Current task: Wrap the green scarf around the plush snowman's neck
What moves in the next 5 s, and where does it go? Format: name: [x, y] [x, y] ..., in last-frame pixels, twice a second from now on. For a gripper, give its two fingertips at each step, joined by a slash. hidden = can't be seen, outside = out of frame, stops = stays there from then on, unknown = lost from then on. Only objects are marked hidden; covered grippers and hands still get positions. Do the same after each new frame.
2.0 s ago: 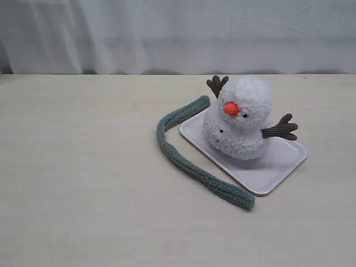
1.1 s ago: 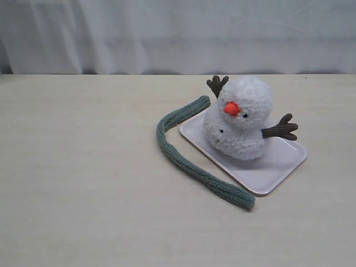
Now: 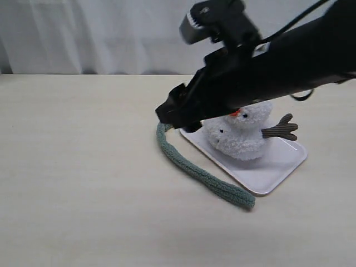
green knitted scarf: [195, 157] [195, 157] [195, 158] [196, 158] [213, 132] [231, 107] [243, 89] [233, 97] [231, 102] [234, 106] [221, 95]
robot's right gripper: [160, 115]/[193, 94] [145, 138]/[173, 121] [146, 149]/[171, 132] [155, 149]/[169, 139] [163, 132]/[165, 131] [177, 43]/[179, 41] [240, 41]/[242, 39] [214, 48]/[216, 46] [238, 61]/[240, 59] [243, 67]/[244, 65] [216, 55]/[217, 52]

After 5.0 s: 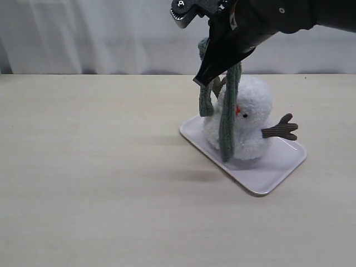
green knitted scarf: [221, 95] [216, 92] [226, 92] [246, 96] [235, 95] [242, 102] [245, 106] [245, 106] stops
robot's right gripper: [216, 55]/[217, 52] [202, 48]/[204, 45] [239, 59]/[241, 57] [239, 51]/[241, 49] [236, 61]/[238, 59] [254, 60]/[256, 58] [259, 81]/[274, 68] [261, 83]/[286, 69] [265, 72]/[292, 63] [291, 72]/[316, 76] [265, 83]/[283, 88]

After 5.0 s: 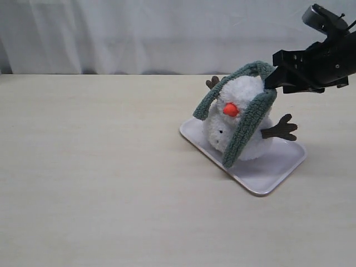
green knitted scarf: [242, 107] [243, 106] [249, 100] [251, 112] [249, 117] [252, 118] [252, 118] [252, 118] [251, 117] [246, 116] [242, 118]
white plush snowman: [241, 120] [241, 118] [243, 117] [242, 118] [240, 119] [242, 118] [242, 118] [242, 118] [241, 117] [237, 116] [235, 115]
white rectangular tray: [244, 149] [244, 149] [244, 149] [244, 149] [244, 149] [244, 149] [244, 149] [244, 149] [244, 149] [240, 147] [237, 146]
robot's right gripper: [265, 83]/[283, 88] [270, 84]/[271, 84] [273, 68]/[274, 68] [270, 86]/[272, 85] [261, 89]/[282, 80] [233, 71]/[251, 50] [210, 102]/[205, 72] [208, 120]/[198, 94] [212, 113]/[207, 103] [190, 105]/[190, 102] [190, 115]/[190, 113]

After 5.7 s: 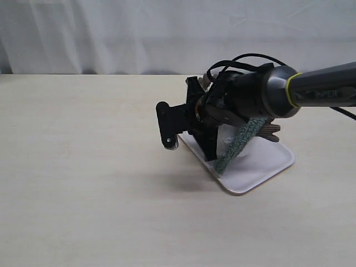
green knitted scarf: [236, 121] [235, 121] [235, 121] [235, 121] [235, 121] [235, 121] [235, 121] [235, 121] [235, 121] [239, 136] [253, 139]
white plush snowman: [231, 115] [231, 115] [231, 115] [231, 115] [231, 115] [231, 115] [231, 115] [232, 115] [232, 115] [232, 132] [247, 137]
white rectangular tray: [233, 145] [233, 145] [233, 145] [233, 145] [233, 145] [233, 145] [233, 145] [233, 145] [233, 146] [230, 162] [240, 161]
robot's right gripper: [191, 126]/[190, 124] [193, 132]/[195, 98] [170, 101]/[192, 71] [276, 75]/[308, 64] [308, 134]/[330, 147] [290, 148]/[308, 162] [278, 150]/[300, 159] [287, 157]/[301, 160] [287, 158]/[294, 159] [287, 156]/[292, 155] [291, 139]/[294, 137]

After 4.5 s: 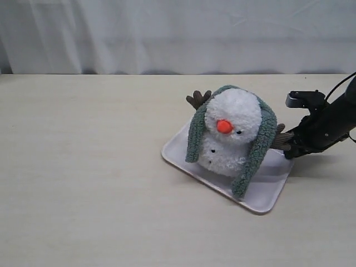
green knitted scarf: [239, 136] [253, 139] [251, 134] [252, 135] [253, 132] stops
white plush snowman: [232, 132] [247, 137] [245, 133] stops
white rectangular tray: [230, 162] [240, 161] stops
robot's right gripper: [287, 156]/[292, 155] [291, 139]/[294, 137] [278, 128]/[283, 126] [296, 126]/[301, 125] [312, 93]/[320, 92] [279, 102]/[296, 102] [276, 112]/[293, 113] [287, 116]/[306, 116] [284, 127]/[310, 123] [280, 127]/[300, 123] [277, 131]/[297, 129]

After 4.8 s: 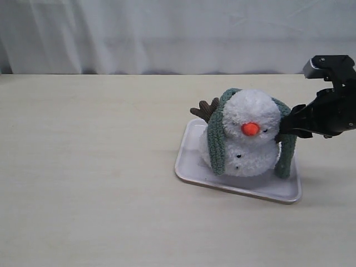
green knitted scarf: [253, 131] [252, 131] [251, 129] [249, 128] [246, 130] [242, 134] [241, 136] stops
white plush snowman: [246, 133] [245, 133] [245, 132] [245, 132] [243, 132] [239, 133] stops
robot's right gripper: [279, 128]/[299, 125] [284, 127]/[288, 126] [277, 109]/[279, 109] [280, 117]/[282, 118] [272, 125]/[275, 126] [265, 121]/[285, 125] [288, 88]/[291, 88] [270, 111]/[272, 111] [267, 107]/[268, 107] [290, 107]/[292, 107] [278, 114]/[280, 114]

